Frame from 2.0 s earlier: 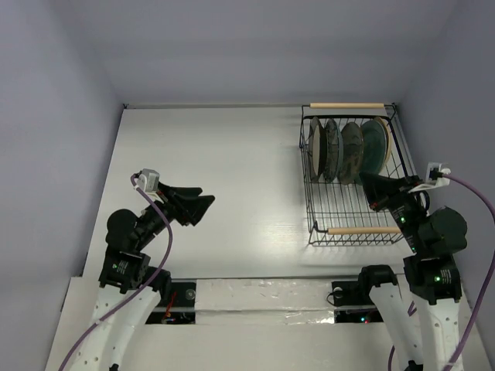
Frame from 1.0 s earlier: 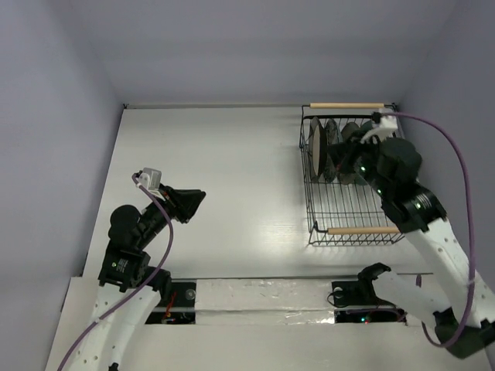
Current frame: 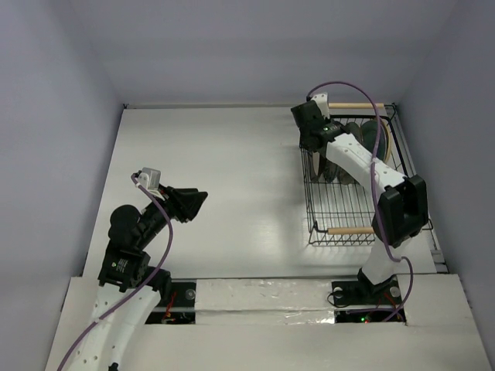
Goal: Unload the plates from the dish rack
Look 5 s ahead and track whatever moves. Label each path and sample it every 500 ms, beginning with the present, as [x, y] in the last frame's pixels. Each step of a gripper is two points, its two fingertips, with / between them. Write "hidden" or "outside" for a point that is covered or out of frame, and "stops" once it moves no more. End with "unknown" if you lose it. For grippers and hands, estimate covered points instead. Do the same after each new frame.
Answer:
cream plate with dark metallic rim: [317, 149] [318, 134] [322, 114] [246, 158] [217, 178] [221, 180] stops
right gripper: [313, 145]/[320, 145] [315, 135]/[321, 135] [336, 129]/[341, 131] [261, 155]/[265, 159] [231, 171]/[237, 175] [231, 176]/[243, 179] [232, 181]/[247, 182] [259, 166]/[269, 169] [318, 147]/[333, 148] [325, 151]/[336, 151] [327, 149]/[333, 149]

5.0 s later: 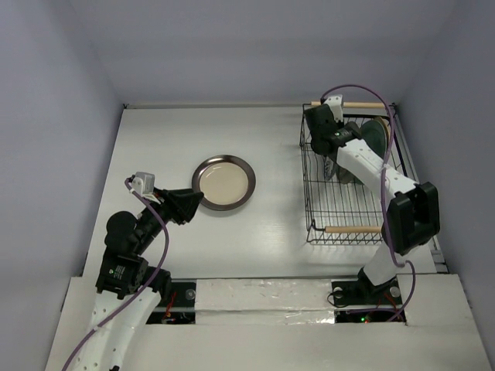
white plate with blue floral border: [332, 148] [345, 129] [255, 138] [223, 170] [220, 178] [226, 182] stops
grey plate with reindeer pattern: [349, 152] [349, 152] [349, 152] [349, 152] [349, 152] [349, 152] [349, 152] [348, 152] [348, 151] [353, 148] [312, 128]
right gripper: [327, 149]/[333, 149] [340, 141]/[346, 141] [275, 136]/[280, 142] [241, 166]/[247, 171] [234, 174]/[241, 178] [240, 185]/[256, 187] [284, 168]/[295, 170] [326, 158]/[337, 158] [342, 155]/[349, 155] [349, 155]/[355, 155] [326, 138]/[330, 144]

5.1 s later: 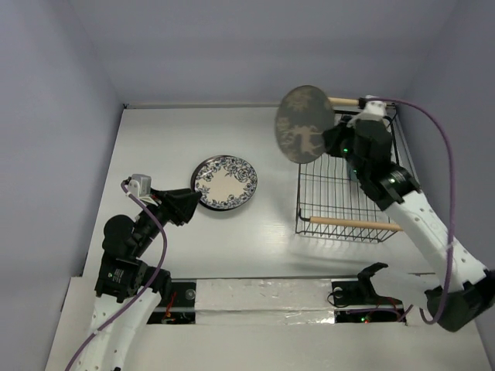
grey plate with reindeer pattern: [305, 124] [234, 172] [227, 179] [224, 182] stops
teal plate: [366, 149] [366, 149] [366, 149] [366, 149] [366, 149] [365, 149] [364, 149] [362, 149] [361, 147] [357, 135] [266, 129]
left gripper: [191, 189]/[202, 193] [196, 183]/[207, 183] [199, 162]/[204, 164] [179, 162]/[193, 165] [177, 165]/[196, 167] [188, 185]/[204, 186] [193, 193]/[207, 194] stops
right gripper: [323, 135]/[326, 142] [252, 172]/[257, 175] [241, 179]/[248, 183] [241, 191]/[259, 193] [292, 170]/[305, 174] [338, 161]/[352, 163] [359, 155]/[370, 157] [358, 155]/[365, 156] [357, 156]/[362, 157] [354, 152]/[359, 154] [281, 137]/[286, 143]

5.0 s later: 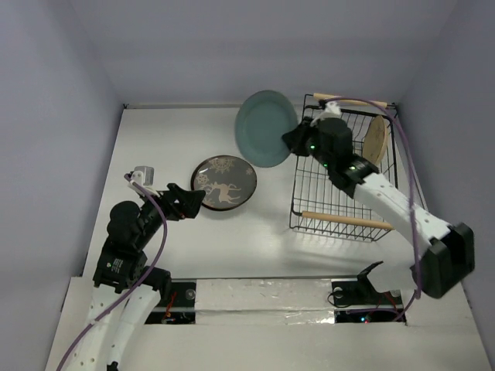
teal plate: [266, 128] [223, 174] [222, 172] [225, 176] stops
tan plate with bird and branch pattern: [375, 144] [375, 144] [375, 144] [375, 144] [375, 144] hidden [375, 144] [378, 138] [351, 123] [250, 142] [227, 165]
left gripper: [190, 191]/[206, 192] [185, 190]/[201, 192] [186, 189]/[200, 192] [187, 189]/[199, 192] [189, 190]/[193, 192] [191, 194]/[195, 196] [193, 197]/[196, 199] [191, 196]/[198, 200] [182, 194]/[203, 201] [176, 192]/[198, 196] [174, 191]/[196, 194]
right gripper: [282, 137]/[286, 143] [239, 175]/[244, 179] [236, 175]/[244, 179] [242, 179]/[258, 181] [294, 157]/[305, 160] [358, 153]/[373, 154] [367, 147]/[375, 147] [370, 146]/[375, 146] [350, 142]/[354, 144] [263, 150]/[268, 154] [240, 172]/[246, 175]

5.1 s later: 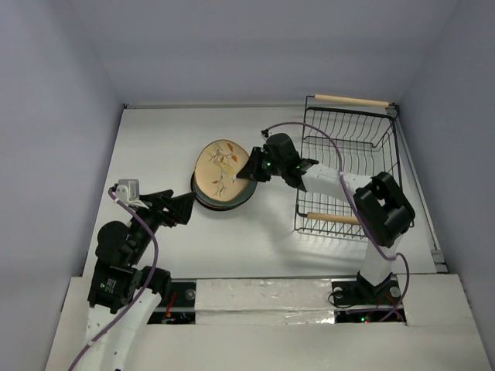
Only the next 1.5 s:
right gripper: [236, 176]/[242, 179] [233, 182]/[249, 184] [241, 179]/[260, 182] [285, 149]/[298, 170]

